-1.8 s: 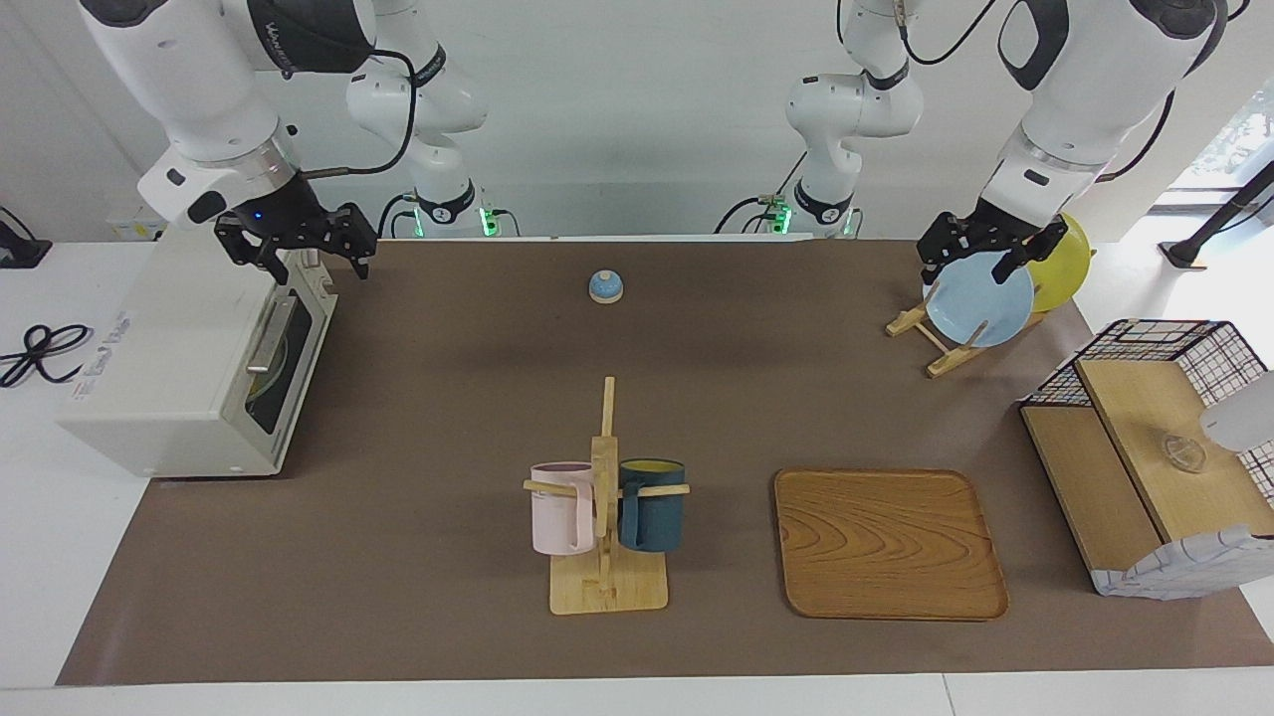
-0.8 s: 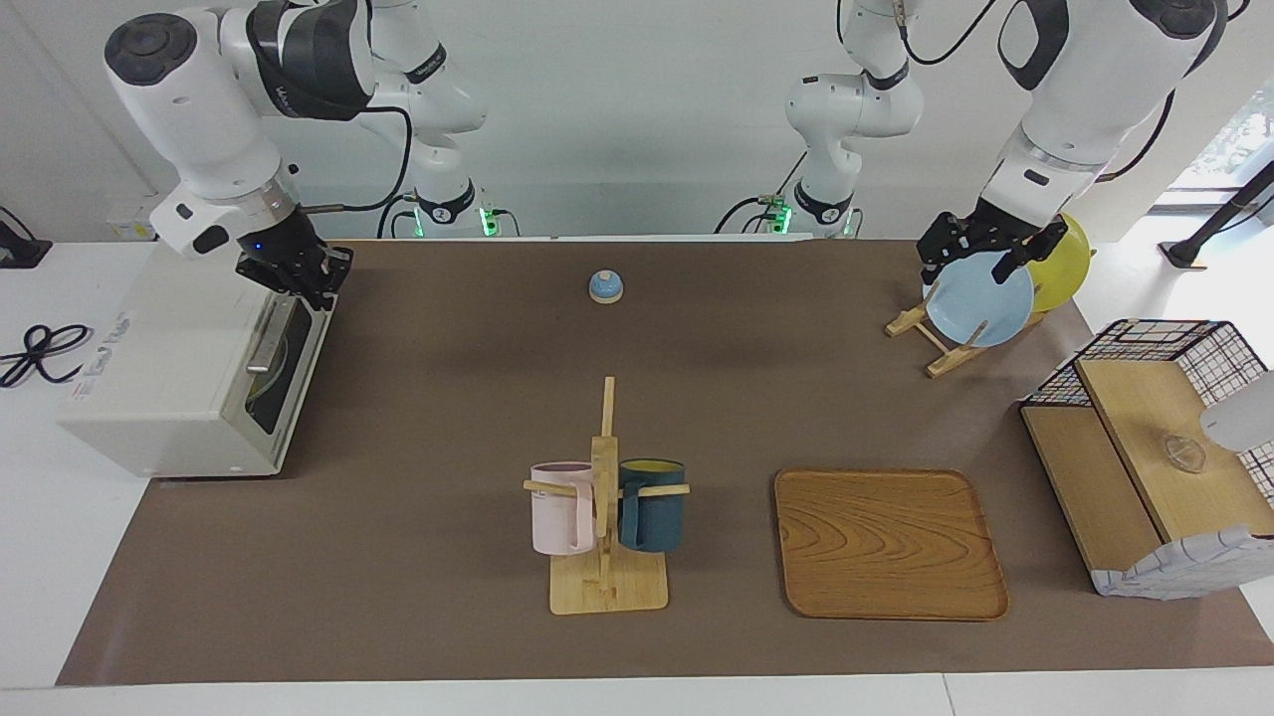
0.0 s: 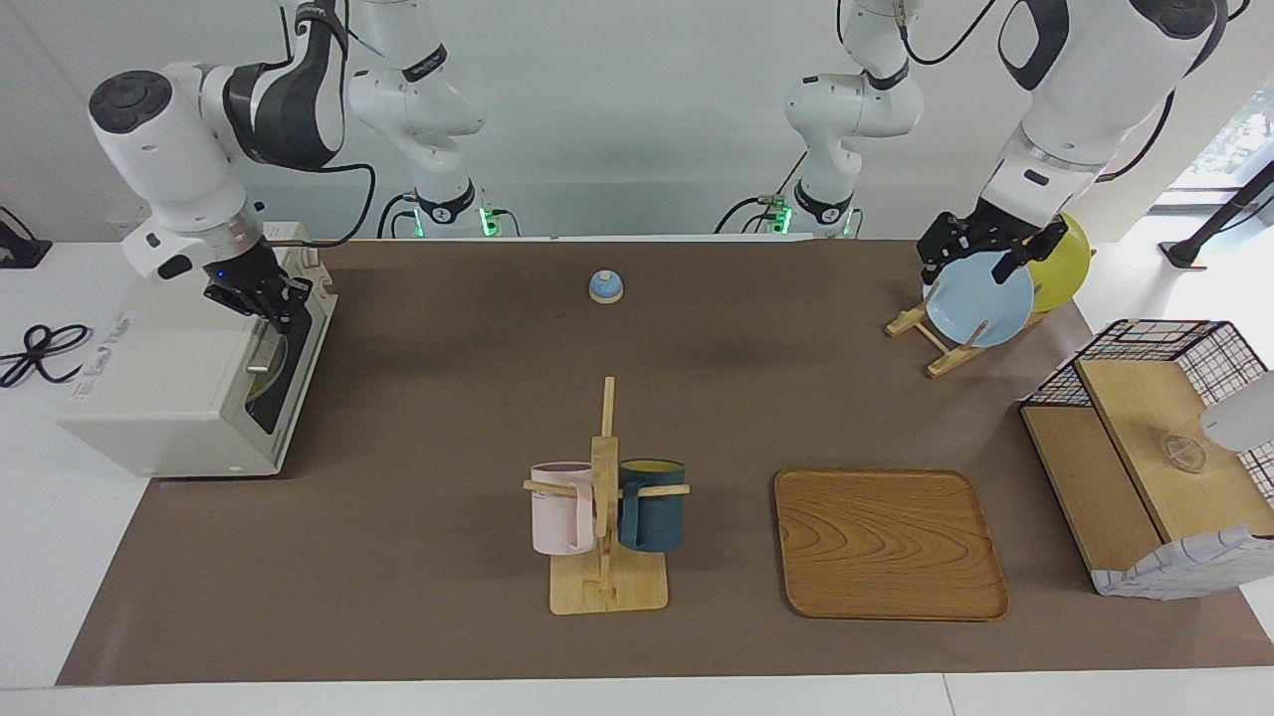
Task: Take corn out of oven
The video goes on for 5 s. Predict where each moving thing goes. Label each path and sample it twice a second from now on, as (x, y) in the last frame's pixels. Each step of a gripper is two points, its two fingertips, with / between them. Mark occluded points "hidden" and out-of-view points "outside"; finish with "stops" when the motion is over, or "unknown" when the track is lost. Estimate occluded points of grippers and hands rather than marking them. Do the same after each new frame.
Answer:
oven door: (283, 364) (283, 364) (283, 364) (284, 364) (297, 365) (320, 370) (334, 378) (342, 384) (350, 391) stops
yellow corn cob: hidden hidden hidden hidden hidden (252, 358) (264, 359) (273, 360) stops
robot's right gripper: (282, 329)/(282, 329) (271, 333)/(272, 333) (272, 333)/(272, 334) (273, 334)/(274, 334) (304, 341)/(305, 341) (354, 362)/(354, 362) (388, 390)/(389, 390) (403, 408)/(403, 407) (405, 410)/(405, 410) (416, 401)/(417, 401) (340, 368)/(370, 367)

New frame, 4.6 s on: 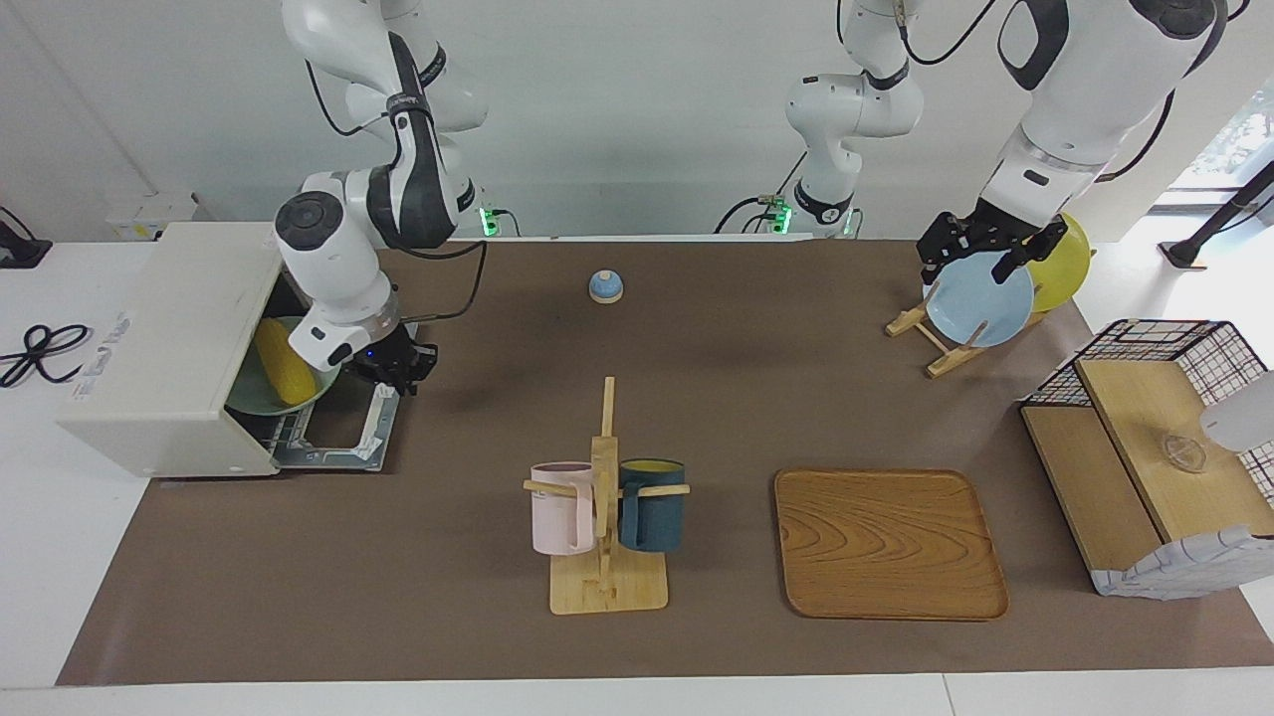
pale green plate: (279, 366) (279, 366) (279, 366) (281, 367) (356, 372) (502, 377) (587, 383) stops
yellow corn cob: (283, 362) (283, 362) (283, 362) (286, 363) (350, 370) (488, 377) (575, 383) (587, 386) stops
robot's left gripper: (932, 279)/(997, 277) (932, 279)/(997, 277) (932, 279)/(998, 277) (932, 279)/(998, 277) (932, 279)/(998, 277) (932, 279)/(998, 277) (933, 279)/(998, 277) (942, 282)/(1008, 278) (897, 293)/(962, 292) (739, 305)/(799, 302) (604, 349)/(658, 347)
robot's right gripper: (407, 394)/(412, 394) (337, 367)/(365, 366) (332, 366)/(356, 365) (340, 363)/(343, 363) (443, 356)/(444, 356) (595, 368)/(596, 368) (642, 388)/(643, 388) (628, 385)/(648, 388) (513, 398)/(514, 398) (433, 412)/(433, 412) (403, 409)/(403, 409)

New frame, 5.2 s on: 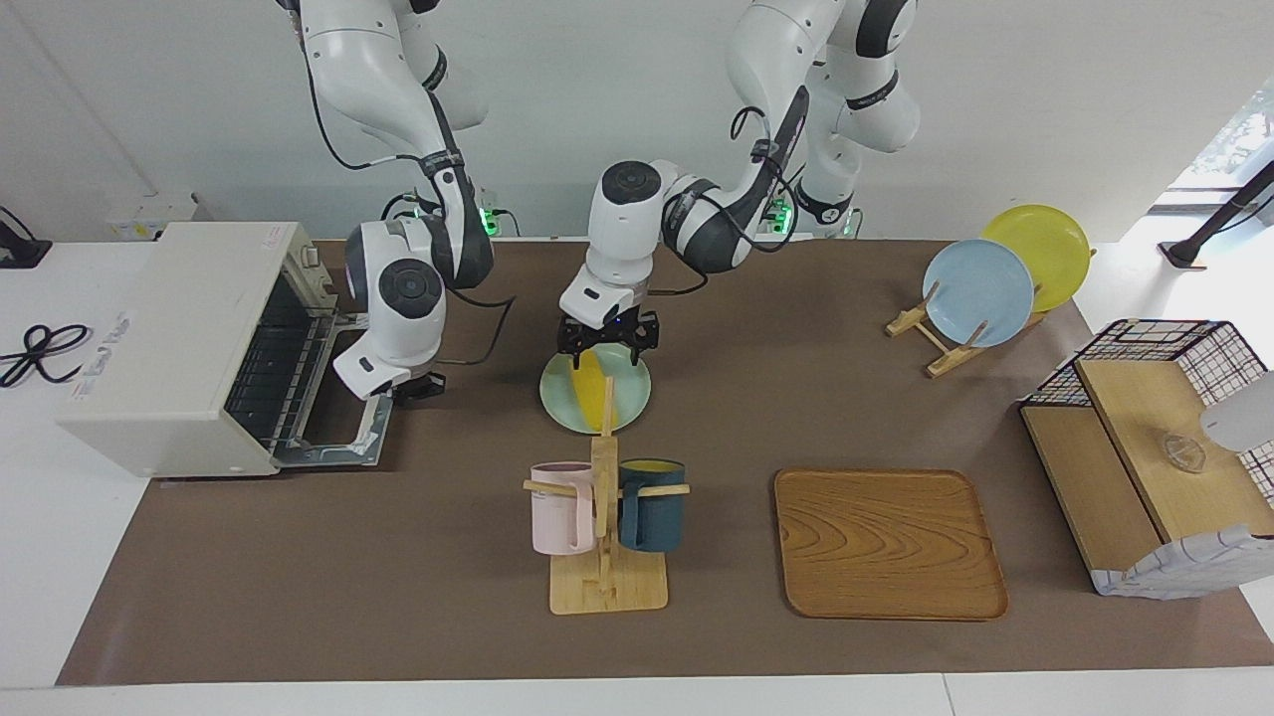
oven door: (348, 388) (319, 370) (286, 364) stops
yellow corn cob: (591, 390) (591, 390) (591, 390) (591, 390) (611, 391) (668, 391) (849, 422) (899, 511) (900, 548) stops
robot's left gripper: (577, 368)/(630, 364) (570, 391)/(622, 387) (570, 394)/(621, 390) (569, 393)/(613, 391) (582, 396)/(612, 394) (677, 393)/(710, 388) (852, 434)/(886, 428) (886, 530)/(919, 523) (886, 560)/(918, 554) (881, 560)/(928, 551) (913, 503)/(972, 491)
robot's right gripper: (398, 403)/(398, 403) (344, 360)/(345, 360) (271, 336)/(272, 336) (280, 306)/(280, 306) (285, 291)/(340, 285) (286, 288)/(357, 278) (290, 286)/(362, 275) stops

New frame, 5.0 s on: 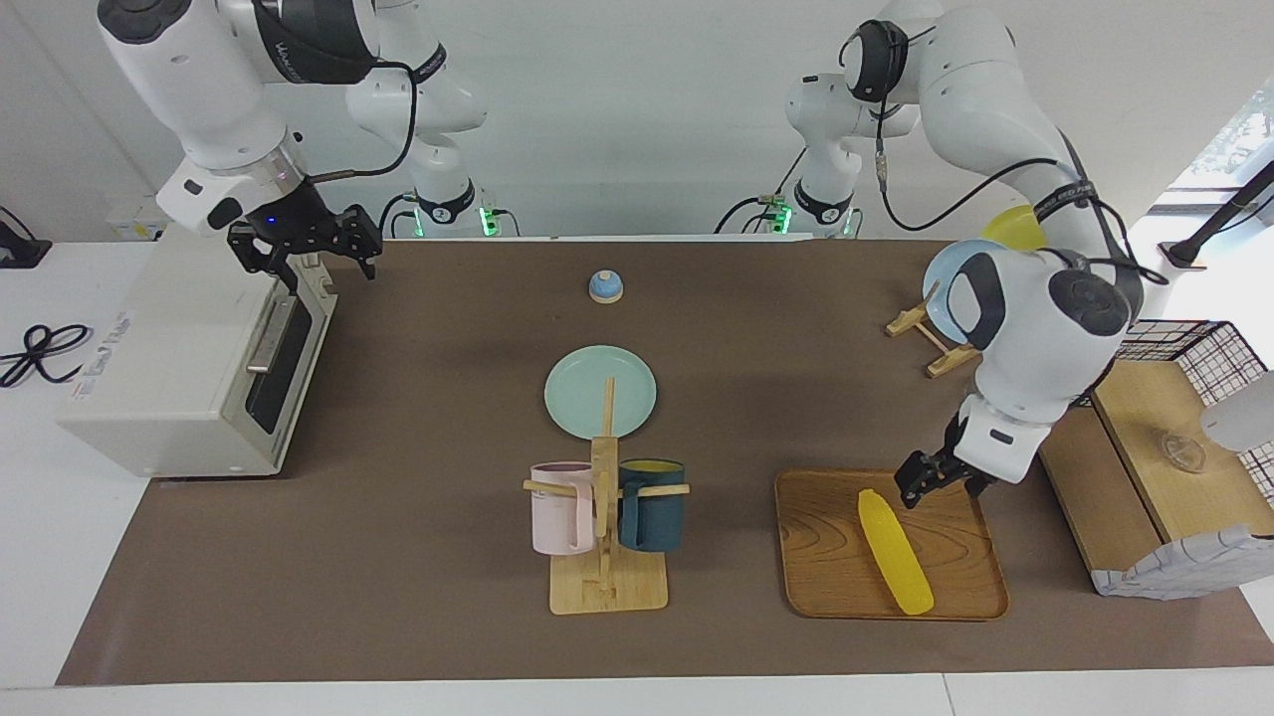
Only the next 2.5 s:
robot's left gripper: (913, 503)/(972, 492) (953, 361)/(1016, 350) (951, 256)/(1013, 248) (940, 251)/(1002, 245) stops

